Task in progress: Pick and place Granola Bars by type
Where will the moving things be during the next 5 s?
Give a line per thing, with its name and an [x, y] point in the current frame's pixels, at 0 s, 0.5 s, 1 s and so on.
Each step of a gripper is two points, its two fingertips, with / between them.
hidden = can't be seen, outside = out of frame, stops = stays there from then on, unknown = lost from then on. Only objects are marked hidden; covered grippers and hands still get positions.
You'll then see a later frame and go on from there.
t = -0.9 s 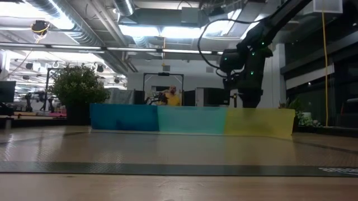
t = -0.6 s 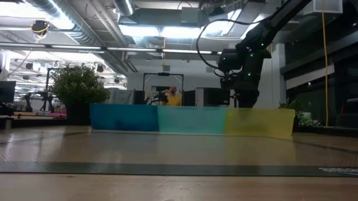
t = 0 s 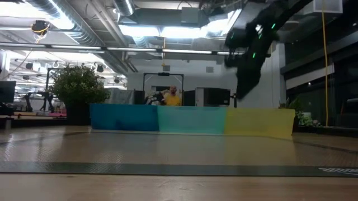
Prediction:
robot's left gripper: outside outside [106, 20]/[106, 20] [95, 31]/[95, 31] [100, 56]/[100, 56] [101, 64]/[101, 64] [94, 52]/[94, 52] [91, 52]/[91, 52] [96, 40]/[96, 40] [91, 41]/[91, 41] [93, 46]/[93, 46]
robot's right gripper: [237, 101]/[239, 102] [255, 18]/[255, 18] outside outside outside outside outside outside stops

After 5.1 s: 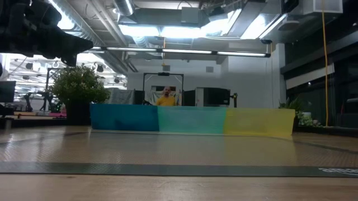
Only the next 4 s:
robot's right gripper: outside [286, 6]/[286, 6] [302, 17]/[302, 17] [299, 37]/[299, 37] stops

